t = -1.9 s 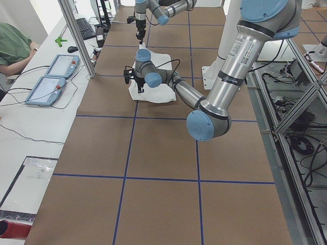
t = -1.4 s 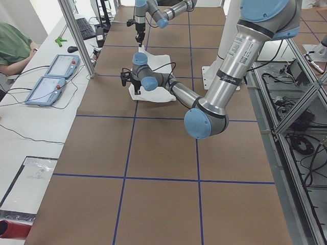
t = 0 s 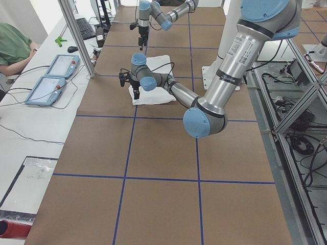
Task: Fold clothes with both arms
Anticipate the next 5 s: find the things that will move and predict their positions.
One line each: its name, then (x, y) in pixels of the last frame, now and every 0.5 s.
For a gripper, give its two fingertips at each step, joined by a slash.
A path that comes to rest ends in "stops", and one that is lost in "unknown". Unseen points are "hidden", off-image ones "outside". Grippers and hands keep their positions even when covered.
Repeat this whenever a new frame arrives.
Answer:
white cloth garment: (152, 80) (152, 80) (152, 80) (152, 80) (152, 80) (152, 79) (154, 77) (157, 74) (164, 64) (171, 62) (177, 60)
robot's left gripper: (136, 99)/(134, 88) (135, 96)/(133, 85) (136, 94)/(134, 83) (136, 94)/(134, 83) (136, 93)/(134, 82) (136, 93)/(134, 82) (136, 93)/(134, 82) stops
robot's right gripper: (142, 51)/(145, 47) (154, 57)/(156, 52) (160, 58)/(162, 53) (164, 58)/(166, 53) (167, 60)/(169, 55) (167, 60)/(169, 56) (168, 58)/(168, 58) (169, 50)/(169, 50) (181, 42)/(181, 42) (198, 42)/(198, 42) (211, 44)/(211, 43)

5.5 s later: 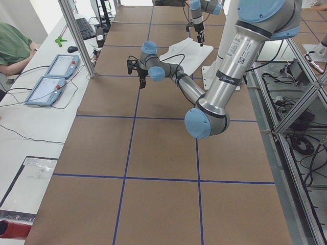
white cloth garment: (184, 58) (184, 58) (184, 58) (183, 58) (183, 58) (183, 58) (183, 58) (182, 59) (175, 64) (167, 69) (160, 71)
robot's left gripper: (141, 88)/(140, 77) (164, 84)/(161, 74) (184, 80)/(179, 70) (186, 82)/(182, 73) (186, 80)/(183, 73) (185, 81)/(183, 76) (185, 79)/(183, 77) (182, 78)/(182, 78) (168, 81)/(168, 80) (148, 86)/(148, 85) (129, 84)/(129, 83)
robot's right gripper: (202, 47)/(203, 43) (176, 36)/(179, 34) (162, 28)/(166, 27) (159, 26)/(163, 25) (159, 25)/(163, 25) (158, 25)/(162, 24) (158, 24)/(162, 24) stops

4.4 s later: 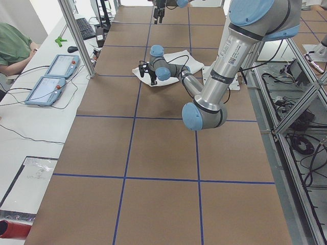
white cloth garment: (168, 68) (162, 71) (155, 73) (151, 75) stops
robot's left gripper: (152, 85)/(152, 84) (133, 85)/(133, 84) (121, 80)/(121, 79) (119, 81)/(119, 79) (116, 83)/(117, 74) (125, 89)/(128, 78) (142, 90)/(145, 77) (148, 87)/(152, 74) stops
robot's right gripper: (156, 25)/(160, 24) (156, 25)/(160, 24) (155, 26)/(160, 25) (155, 28)/(159, 26) (154, 35)/(157, 32) (147, 48)/(150, 42) (139, 59)/(141, 52) (137, 65)/(139, 58) stops

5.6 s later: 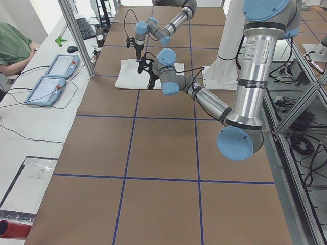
robot's right gripper: (138, 62)/(138, 54) (140, 55)/(139, 48) (137, 55)/(136, 47) (129, 58)/(129, 50) (125, 62)/(125, 54) (125, 63)/(125, 55) (126, 62)/(125, 53) (127, 57)/(126, 48) (125, 56)/(125, 48) (129, 60)/(128, 52) (134, 64)/(134, 56)

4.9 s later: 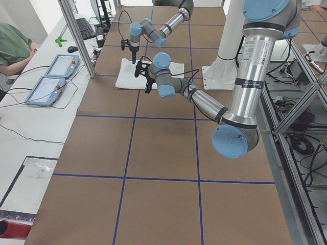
robot's right gripper: (134, 64)/(134, 56) (136, 65)/(135, 57) (136, 65)/(136, 57) (136, 65)/(135, 57) (135, 65)/(134, 57) (135, 65)/(134, 57) (135, 66)/(135, 57) (136, 65)/(135, 57) (137, 62)/(136, 53) (140, 59)/(138, 51) (138, 57)/(137, 50)

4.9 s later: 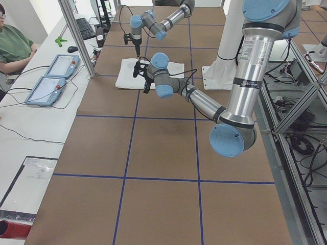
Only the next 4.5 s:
robot's left gripper: (145, 91)/(148, 78) (144, 91)/(148, 78) (144, 91)/(148, 78) (144, 91)/(148, 79) (144, 92)/(147, 80) (144, 93)/(147, 80) (144, 93)/(147, 80) (149, 92)/(151, 79) (167, 89)/(165, 76) (180, 83)/(176, 73)
robot's right gripper: (139, 57)/(137, 50) (139, 60)/(138, 52) (143, 64)/(142, 56) (146, 65)/(144, 57) (150, 63)/(148, 55) (156, 60)/(154, 53) (157, 60)/(154, 52) (161, 53)/(158, 47) (167, 46)/(165, 41) (170, 43)/(169, 38)

